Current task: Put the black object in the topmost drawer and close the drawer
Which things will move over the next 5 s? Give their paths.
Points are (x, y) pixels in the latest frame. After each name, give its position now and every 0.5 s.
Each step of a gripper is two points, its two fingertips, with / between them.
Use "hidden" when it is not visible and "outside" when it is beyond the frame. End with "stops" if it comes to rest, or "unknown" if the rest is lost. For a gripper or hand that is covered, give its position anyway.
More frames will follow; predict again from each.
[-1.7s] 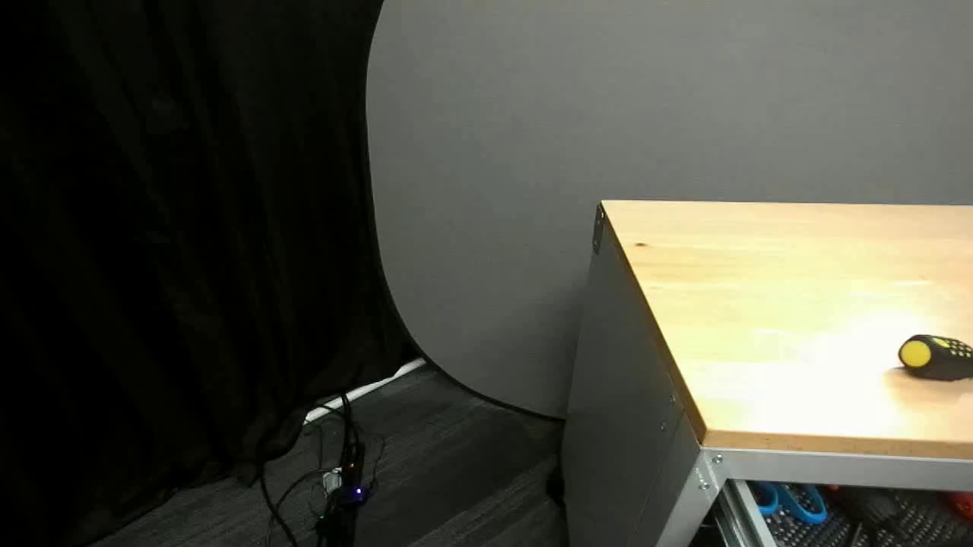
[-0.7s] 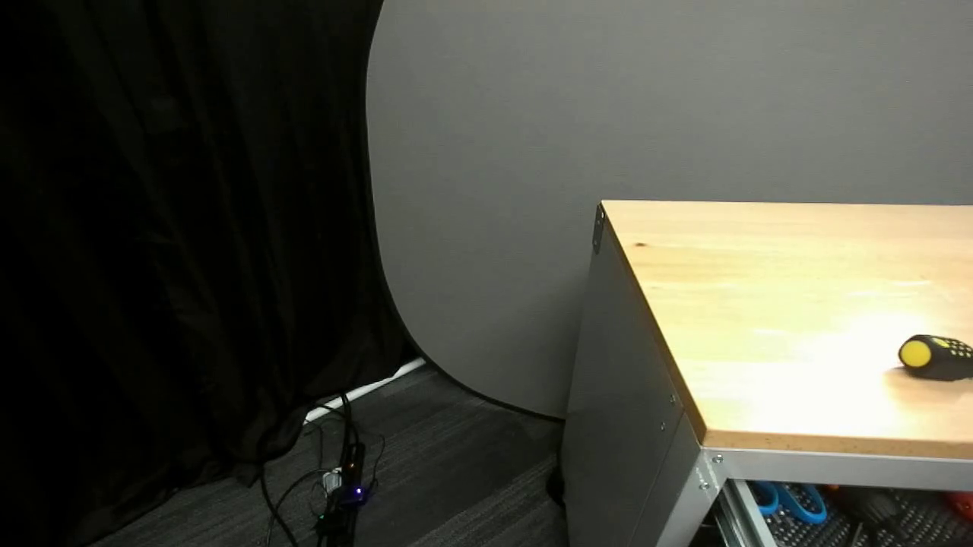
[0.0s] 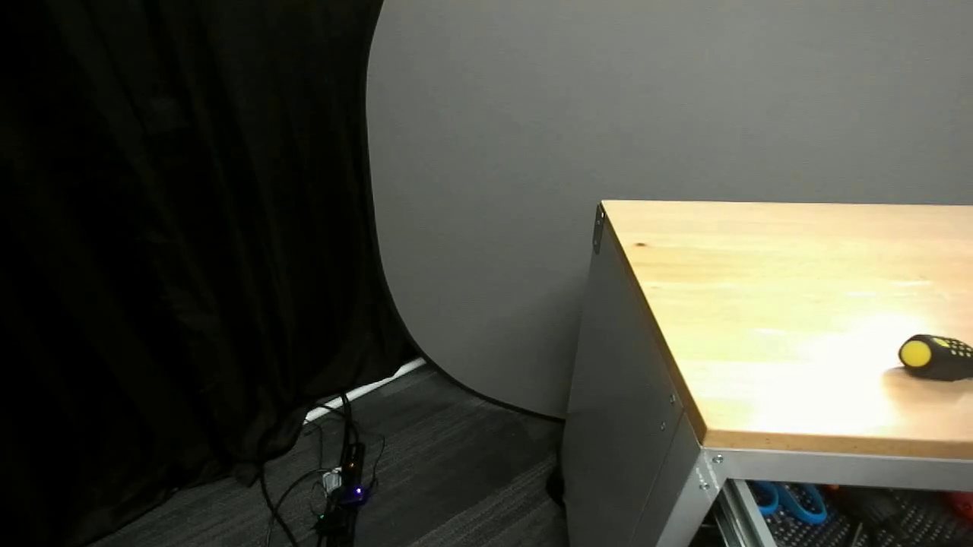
black robot gripper: outside outside outside outside outside (912, 369)/(947, 323) (921, 365)/(951, 321) (940, 393)/(955, 342) (930, 394)/(944, 343) (918, 384)/(933, 343) outside

